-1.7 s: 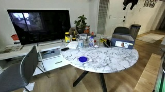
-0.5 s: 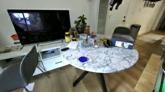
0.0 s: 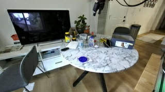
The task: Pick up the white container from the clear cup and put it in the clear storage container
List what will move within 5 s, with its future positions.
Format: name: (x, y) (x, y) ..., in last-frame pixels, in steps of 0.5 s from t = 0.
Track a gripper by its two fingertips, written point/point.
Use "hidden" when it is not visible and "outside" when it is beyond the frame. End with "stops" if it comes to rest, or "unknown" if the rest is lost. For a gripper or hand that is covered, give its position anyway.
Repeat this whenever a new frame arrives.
gripper: (99, 14)/(95, 16) (91, 14)/(86, 15) (90, 14)/(86, 15) (89, 17)/(85, 19) (88, 25)/(84, 27) (87, 29)/(84, 31) (87, 32)/(83, 34) (87, 34)/(83, 36) (85, 34)/(83, 35) (85, 36)/(83, 36) (87, 37)/(85, 38)

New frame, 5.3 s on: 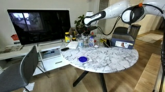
gripper: (87, 37)/(85, 38) (88, 38)/(86, 39) (88, 38)/(86, 38) (87, 34)/(85, 34) (88, 32)/(86, 33) (86, 35)/(84, 36) (84, 35)/(83, 36) (85, 37)/(83, 37) (86, 38)/(84, 38) (87, 37)/(83, 38) (88, 38)/(86, 38)

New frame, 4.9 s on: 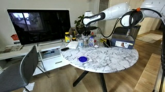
small white container: (85, 38) (86, 38) (86, 38) (86, 34) (89, 30) (97, 26) (97, 30) (97, 35) (97, 37) (97, 38) (97, 41)
gripper: (87, 38)/(86, 38) (89, 38)/(86, 39) (88, 39)/(87, 39) (87, 35)/(85, 36) (91, 30)/(89, 31) (99, 26)/(97, 26) (102, 30)/(101, 31) (100, 36)/(99, 36) (98, 37)/(96, 38) (98, 38)/(97, 38) (99, 36)/(95, 37)

